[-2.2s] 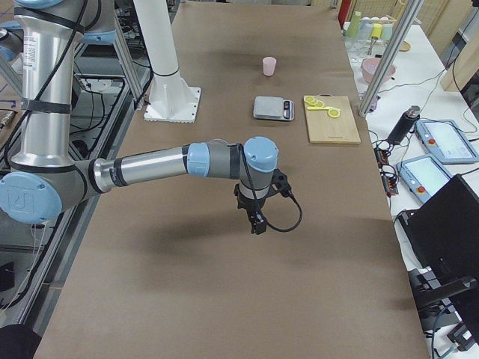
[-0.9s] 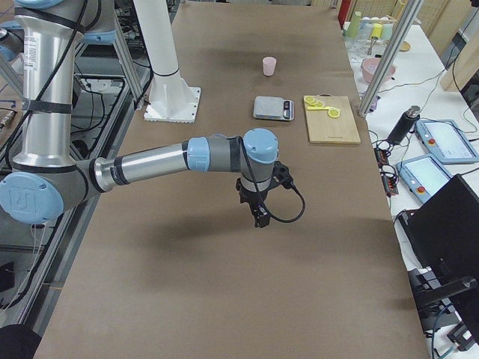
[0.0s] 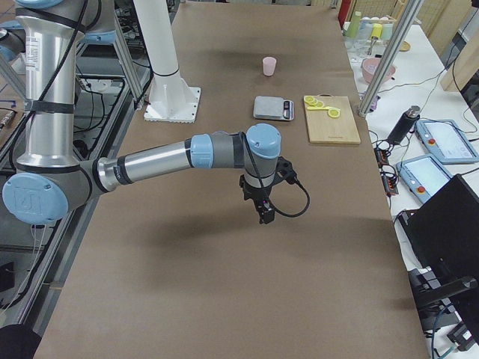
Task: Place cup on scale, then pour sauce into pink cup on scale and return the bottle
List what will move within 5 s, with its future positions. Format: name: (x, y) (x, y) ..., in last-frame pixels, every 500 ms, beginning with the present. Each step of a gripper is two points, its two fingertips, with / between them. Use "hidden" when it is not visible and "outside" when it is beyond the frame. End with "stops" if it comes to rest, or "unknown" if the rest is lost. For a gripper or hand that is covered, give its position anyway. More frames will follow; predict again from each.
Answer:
pink cup: (269, 66) (269, 66) (269, 66) (269, 66) (269, 66) (270, 67) (274, 72) (273, 82) (272, 91) (271, 97) (271, 97)
robot's left gripper: (277, 1)/(275, 4) (279, 9)/(277, 12) (276, 30)/(275, 35) (270, 52)/(270, 58) (270, 57)/(270, 62) (270, 62)/(270, 62) (275, 67)/(275, 67) (274, 81)/(274, 81) (272, 91)/(272, 91) (270, 90)/(271, 93) (276, 69)/(280, 76)
robot's right gripper: (248, 200)/(263, 222) (262, 197)/(278, 217) (259, 204)/(274, 226) (257, 204)/(271, 226) (256, 203)/(271, 225) (255, 202)/(269, 225) (252, 201)/(266, 223) (245, 195)/(261, 215) (240, 196)/(255, 215) (239, 197)/(255, 215) (236, 194)/(253, 211)

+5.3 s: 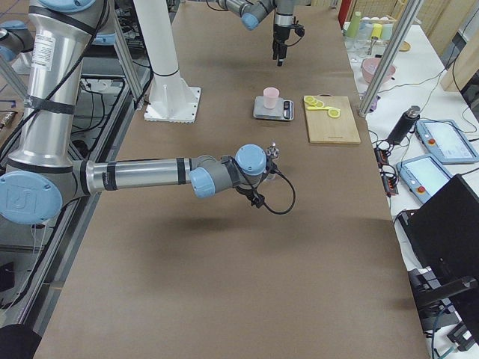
clear glass sauce bottle: (271, 163) (271, 163) (271, 163) (271, 163) (271, 163) (271, 163) (271, 163) (271, 162) (272, 159) (275, 153) (274, 141)
robot's left gripper: (276, 62)/(280, 68) (276, 59)/(281, 65) (277, 58)/(281, 64) (277, 57)/(282, 63) (277, 57)/(282, 63) (277, 57)/(282, 63) (278, 56)/(283, 62) stops
robot's right gripper: (236, 187)/(253, 203) (244, 176)/(259, 190) (251, 171)/(265, 185) (259, 160)/(273, 172) (262, 159)/(276, 170) (264, 158)/(278, 170) (264, 159)/(278, 171) (266, 158)/(279, 170) (265, 159)/(278, 171) (270, 153)/(280, 162) (278, 140)/(288, 148)

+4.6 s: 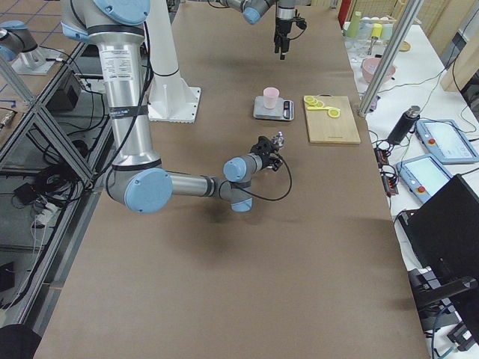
clear glass sauce bottle: (275, 152) (274, 138) (272, 124) (270, 112) (269, 112) (268, 112) (269, 110) (271, 107) (274, 103) (276, 102) (278, 101)
robot's left gripper: (277, 56)/(282, 62) (279, 51)/(284, 58) (281, 46)/(286, 52) (284, 40)/(288, 45) (286, 35)/(290, 40) (284, 32)/(288, 38) stops
robot's right gripper: (271, 150)/(281, 158) (279, 138)/(289, 146) (278, 124)/(287, 130) (268, 118)/(276, 122) (263, 120)/(273, 120) (263, 120)/(274, 118) (265, 118)/(276, 114) (268, 116)/(280, 112) (271, 114)/(283, 108) (274, 112)/(286, 106) (275, 111)/(287, 105)

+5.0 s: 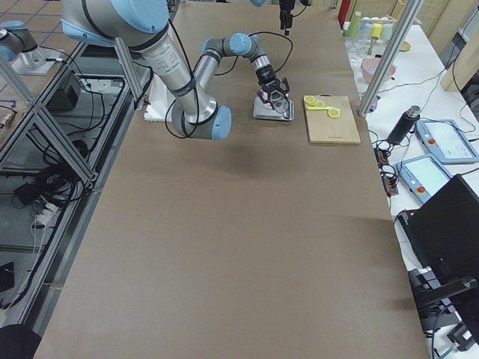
clear glass sauce bottle: (278, 101) (276, 105) (275, 108) (279, 112) (283, 124) (284, 140) (281, 156) (277, 172) (272, 180) (271, 183) (269, 186)
robot's right gripper: (275, 111)/(287, 105) (275, 109)/(288, 103) (272, 115)/(284, 110) (274, 119)/(286, 119) (278, 131)/(290, 135) (278, 146)/(290, 151) (277, 163)/(288, 171) (271, 172)/(283, 181) (267, 179)/(279, 188) (266, 183)/(278, 192) (261, 182)/(277, 195)

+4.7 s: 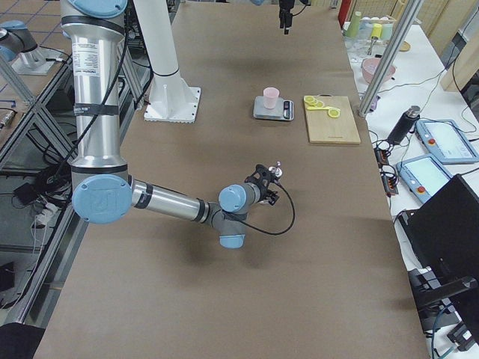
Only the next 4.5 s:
robot's left gripper: (282, 31)/(286, 36) (282, 31)/(286, 36) (283, 30)/(287, 36) (284, 28)/(287, 34) (287, 20)/(287, 26) (290, 2)/(288, 9) outside outside stops
robot's right gripper: (265, 184)/(276, 193) (259, 182)/(276, 196) (246, 192)/(263, 206) (255, 222)/(267, 243) (282, 231)/(289, 255) (301, 235)/(311, 260) (286, 228)/(296, 254) (270, 227)/(279, 253) (261, 226)/(269, 252) (257, 225)/(265, 251)

